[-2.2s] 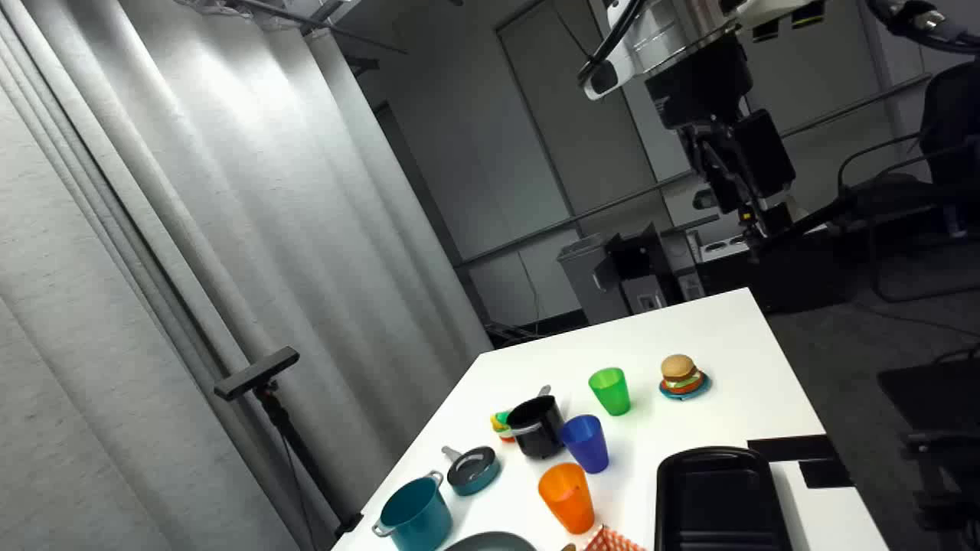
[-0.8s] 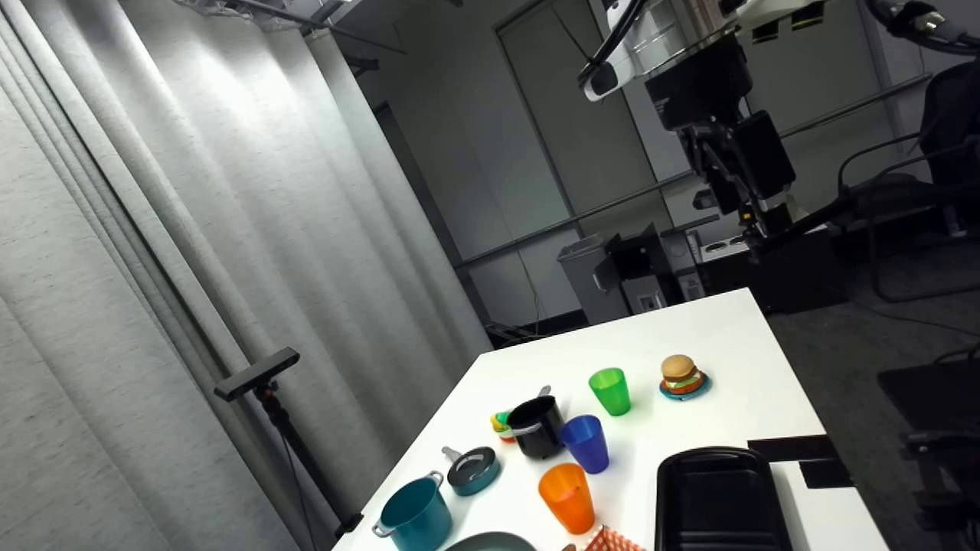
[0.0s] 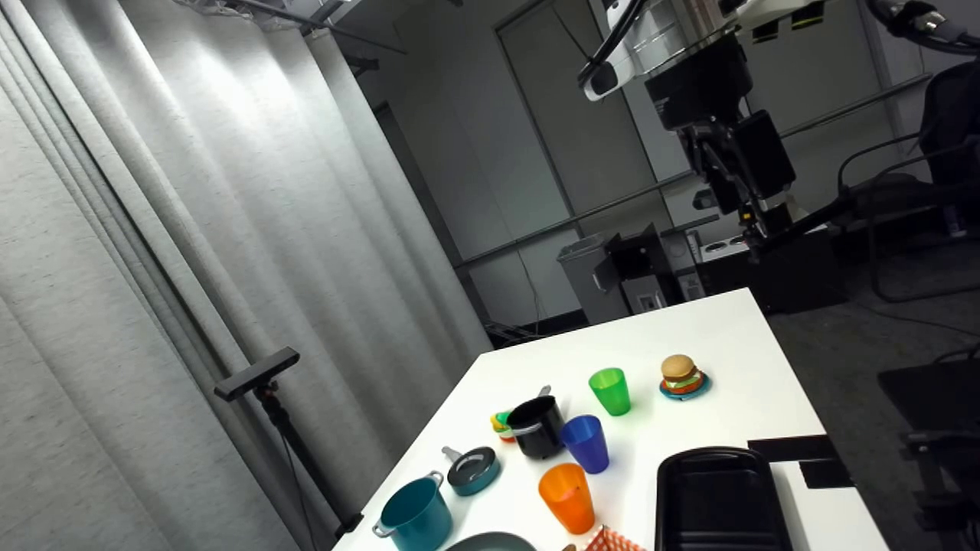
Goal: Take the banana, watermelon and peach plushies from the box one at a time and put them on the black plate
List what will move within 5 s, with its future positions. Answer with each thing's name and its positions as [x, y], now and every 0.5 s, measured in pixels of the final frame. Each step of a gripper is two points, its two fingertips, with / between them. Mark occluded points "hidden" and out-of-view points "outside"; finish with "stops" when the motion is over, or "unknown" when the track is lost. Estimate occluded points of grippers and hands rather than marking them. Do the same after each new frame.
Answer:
gripper: [732, 208]/[774, 228] [732, 208]/[774, 228] [733, 211]/[774, 230] [711, 241]/[755, 263] [667, 285]/[715, 315] [631, 330]/[682, 368] [616, 379]/[671, 425] [604, 426]/[660, 480] [583, 477]/[639, 543] [588, 514]/outside outside

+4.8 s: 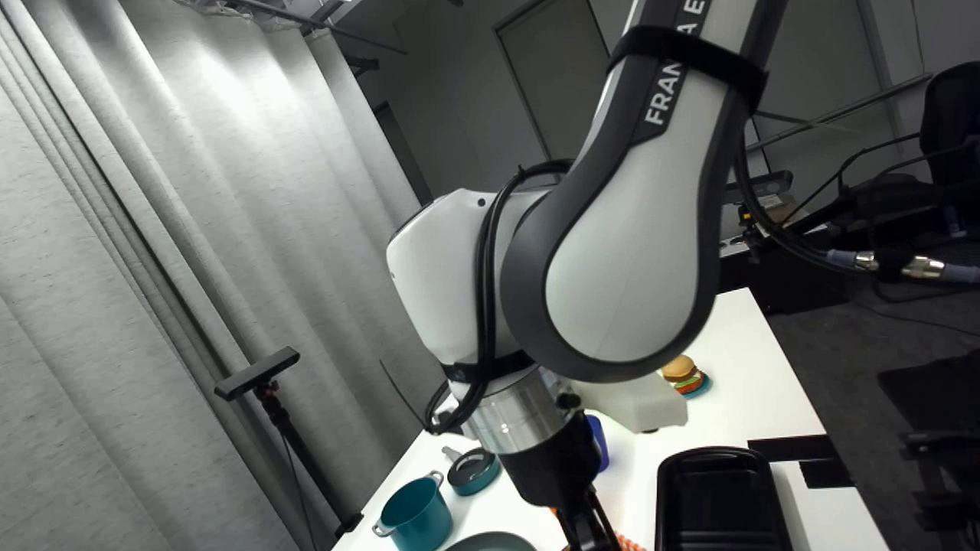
yellow banana plushie: hidden hidden hidden hidden hidden hidden hidden hidden [590, 545] [594, 477] [628, 456]
gripper: [601, 538]/outside outside outside outside outside outside outside outside outside [580, 456]/[579, 462] [619, 438]/[618, 444]

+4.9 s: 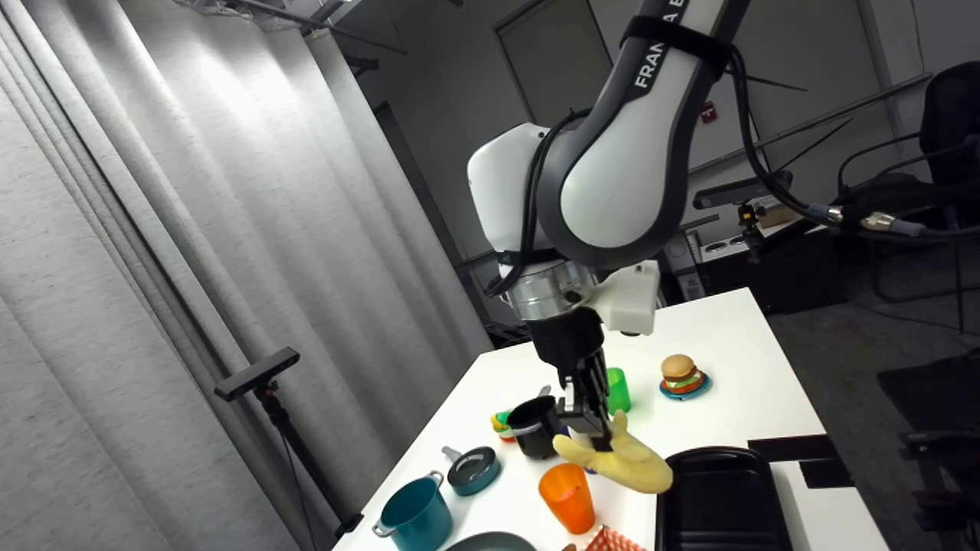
yellow banana plushie: [619, 459] [651, 448] [652, 439] [668, 470] [683, 500] [695, 525] stops
gripper: [608, 440]/[606, 446] [639, 430]/[638, 435] [641, 421]/[639, 426] [644, 404]/[635, 435] [643, 392]/[631, 437] [637, 398]/[625, 445] [613, 413]/[609, 466] [586, 435]/[596, 493] [571, 469]/[596, 532] [572, 503]/outside [583, 528]/outside

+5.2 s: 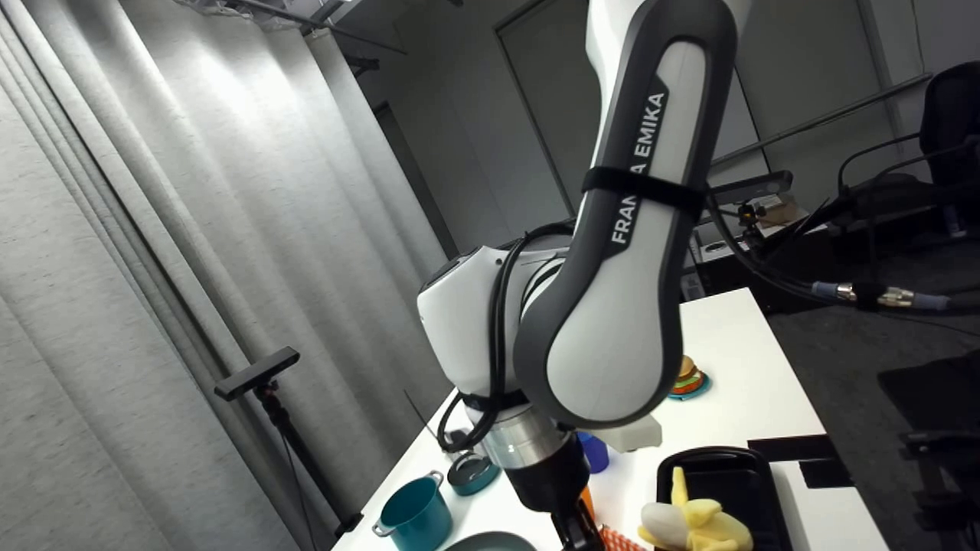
watermelon slice plushie: hidden hidden hidden hidden hidden hidden hidden hidden [583, 530] [590, 474] [622, 431]
gripper: [585, 537]/outside outside outside outside outside outside outside outside [590, 518]/[591, 523] [600, 461]/[600, 464] [632, 420]/[632, 422]

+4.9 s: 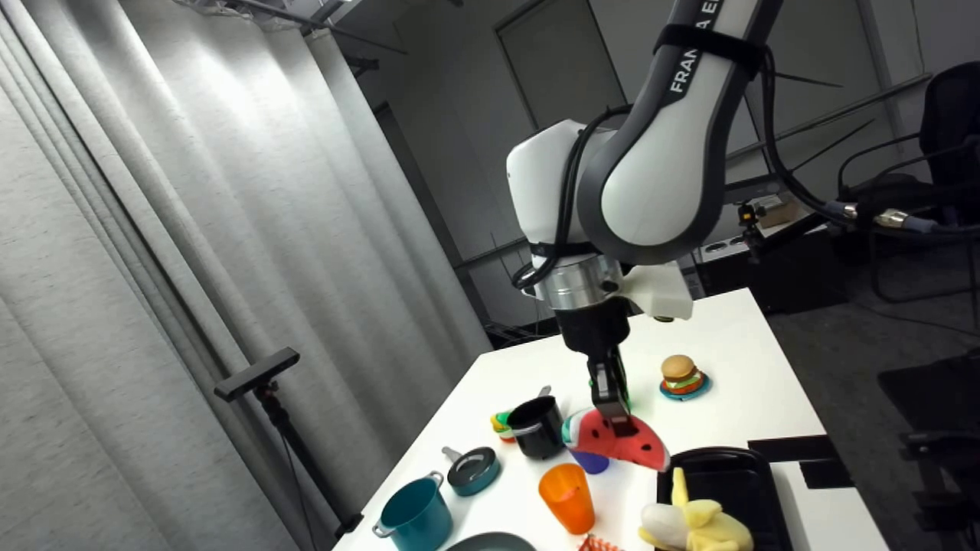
watermelon slice plushie: [616, 438] [640, 415] [670, 413] [681, 419] [681, 422] [689, 436] [698, 453] [707, 469] stops
gripper: [625, 428]/[625, 431] [651, 405]/[651, 408] [679, 403]/[679, 405] [691, 410]/[690, 413] [692, 412]/[692, 415] [689, 400]/[687, 427] [681, 388]/[676, 428] [657, 391]/[653, 432] [623, 413]/[630, 464] [589, 447]/[610, 511] [570, 492]/outside

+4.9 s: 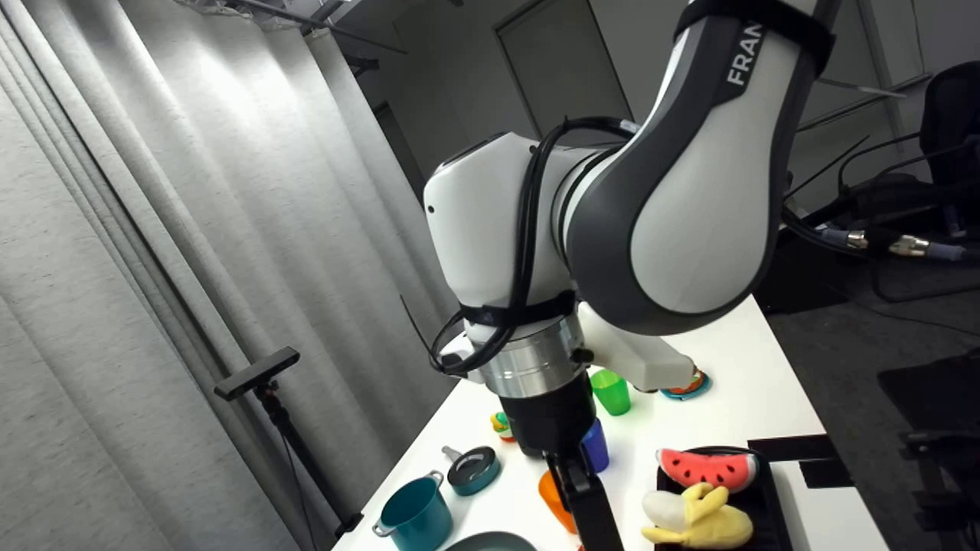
red and white checkered box: [600, 548] [600, 548] [600, 548] [600, 548] [600, 548] hidden hidden hidden hidden hidden [628, 546]
gripper: [571, 486]/outside [571, 532]/outside outside outside outside outside outside outside outside outside outside

